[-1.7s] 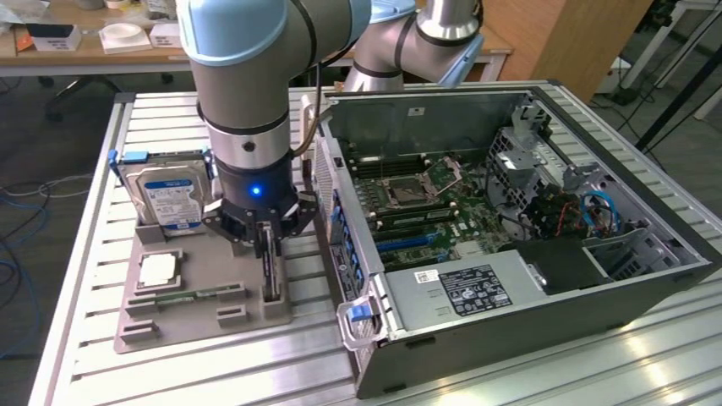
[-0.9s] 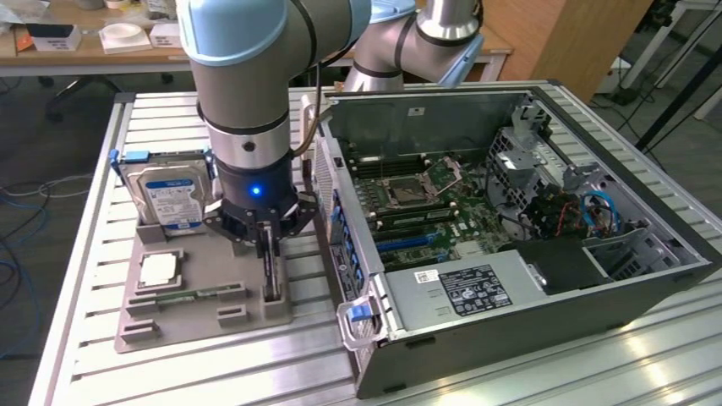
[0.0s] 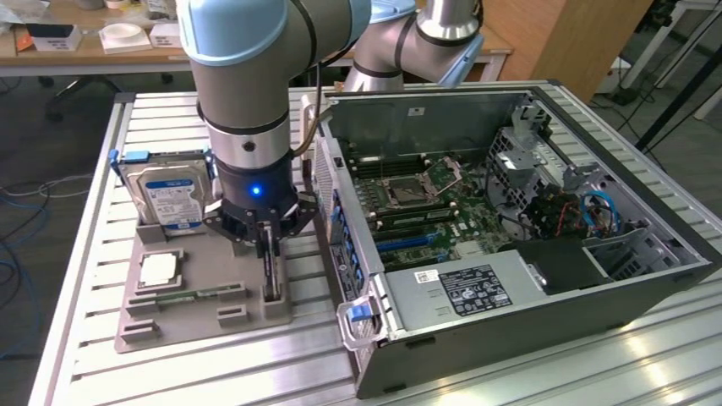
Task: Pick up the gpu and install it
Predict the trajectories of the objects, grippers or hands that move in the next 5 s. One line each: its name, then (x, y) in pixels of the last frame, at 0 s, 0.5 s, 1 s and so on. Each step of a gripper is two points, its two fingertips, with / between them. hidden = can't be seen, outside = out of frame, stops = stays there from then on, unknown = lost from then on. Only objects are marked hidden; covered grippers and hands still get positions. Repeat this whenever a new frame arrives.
graphics card: (269, 253) (269, 253) (269, 251) (269, 248) (268, 244) (267, 241) (266, 236) (265, 231) (265, 229) (265, 227) (265, 223)
gripper: (276, 255)/(264, 256) (276, 255)/(264, 256) (276, 253)/(263, 254) (275, 250)/(263, 251) (275, 246)/(263, 248) (275, 242)/(262, 244) (274, 237)/(261, 239) (274, 233)/(261, 234) stops

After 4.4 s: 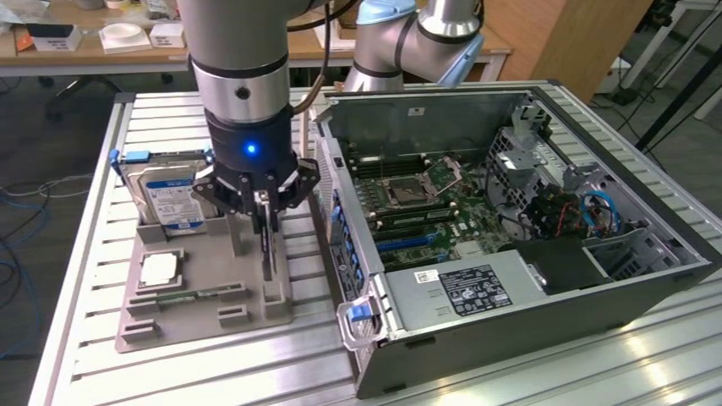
graphics card: (265, 228) (265, 223) (264, 219) (264, 213) (262, 201) (260, 190) (260, 180) (258, 169) (257, 155) stops
gripper: (274, 231)/(260, 232) (274, 230)/(260, 232) (273, 225)/(260, 226) (272, 214)/(258, 216) (271, 201)/(256, 203) (270, 191)/(255, 192) (269, 181)/(254, 182) (268, 170)/(252, 171) (267, 157)/(250, 158) stops

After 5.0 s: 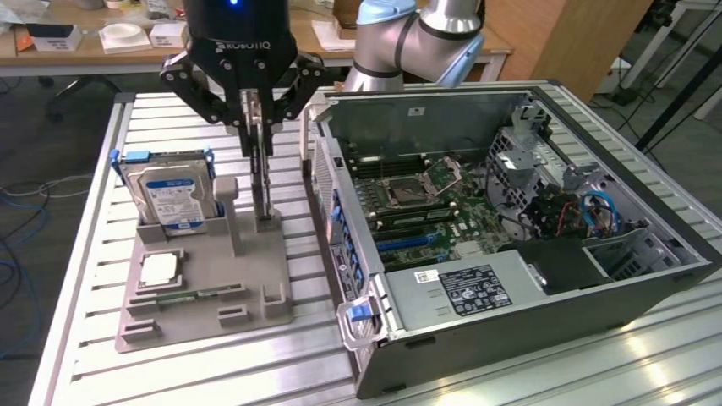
graphics card: (257, 152) (266, 152) (276, 150) (286, 149) (295, 149) (302, 148) (308, 148) (311, 147) (314, 147) stops
gripper: (267, 156)/(250, 157) (274, 155)/(258, 156) (287, 154)/(271, 155) (297, 153)/(281, 154) (305, 152)/(290, 153) (311, 151)/(296, 152) (315, 151)/(300, 152) (319, 151)/(303, 152) (321, 150)/(306, 151) stops

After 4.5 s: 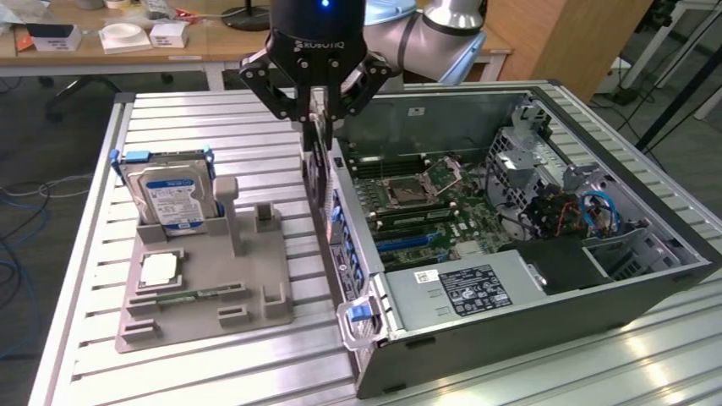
graphics card: (317, 147) (320, 146) (322, 146) (325, 146) (327, 145) (330, 145) (335, 145) (344, 144) (354, 143) (363, 143) (371, 142)
gripper: (324, 150)/(309, 151) (327, 150)/(312, 151) (329, 150)/(314, 151) (332, 149)/(317, 150) (334, 149)/(320, 150) (337, 149)/(322, 150) (343, 148)/(328, 149) (352, 147)/(337, 148) (363, 146)/(349, 147) (371, 145)/(357, 146) (378, 145)/(364, 146)

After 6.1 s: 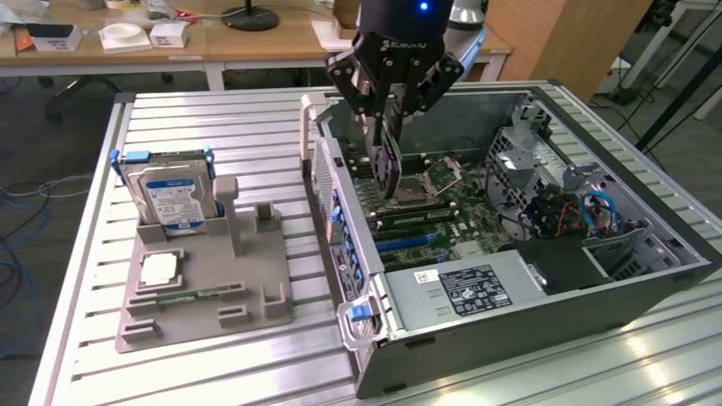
graphics card: (384, 141) (389, 141) (395, 140) (401, 140) (407, 140) (414, 139) (421, 139) (428, 138) (435, 138) (443, 137) (449, 136)
gripper: (390, 144)/(376, 145) (395, 143)/(381, 144) (401, 143)/(387, 144) (407, 142)/(394, 143) (414, 141)/(401, 142) (422, 141)/(408, 142) (430, 140)/(417, 141) (438, 139)/(425, 140) (444, 138)/(432, 139) (452, 138)/(439, 138) (461, 137)/(449, 138)

